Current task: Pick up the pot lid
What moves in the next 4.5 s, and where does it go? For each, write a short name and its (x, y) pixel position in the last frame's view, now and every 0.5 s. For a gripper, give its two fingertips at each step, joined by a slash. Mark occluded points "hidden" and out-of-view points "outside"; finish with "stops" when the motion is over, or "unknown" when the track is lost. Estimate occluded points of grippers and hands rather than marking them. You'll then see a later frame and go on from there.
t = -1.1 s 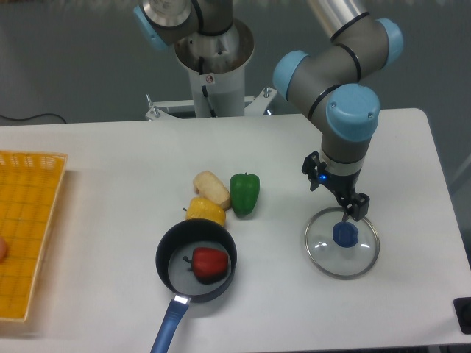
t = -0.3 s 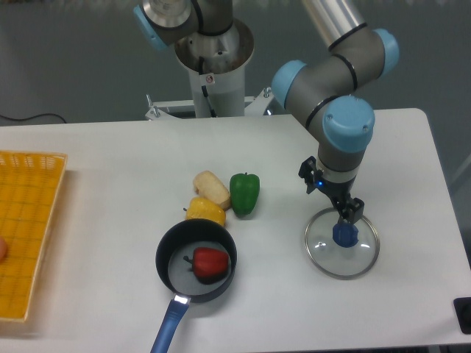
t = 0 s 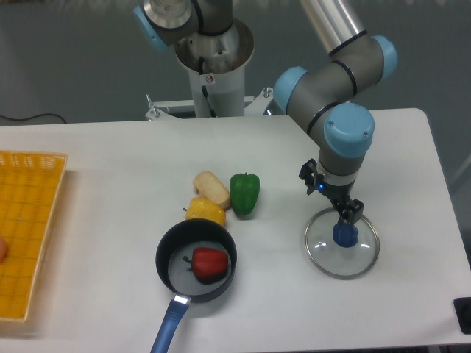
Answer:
gripper: (340, 220)/(311, 193) (354, 227)/(324, 201) (369, 244)/(338, 217) (365, 241)/(330, 221) (363, 242)/(325, 227) (364, 244)/(327, 229) (361, 244)/(327, 230) (357, 243)/(331, 232) (357, 242)/(334, 232) (359, 239)/(336, 228)

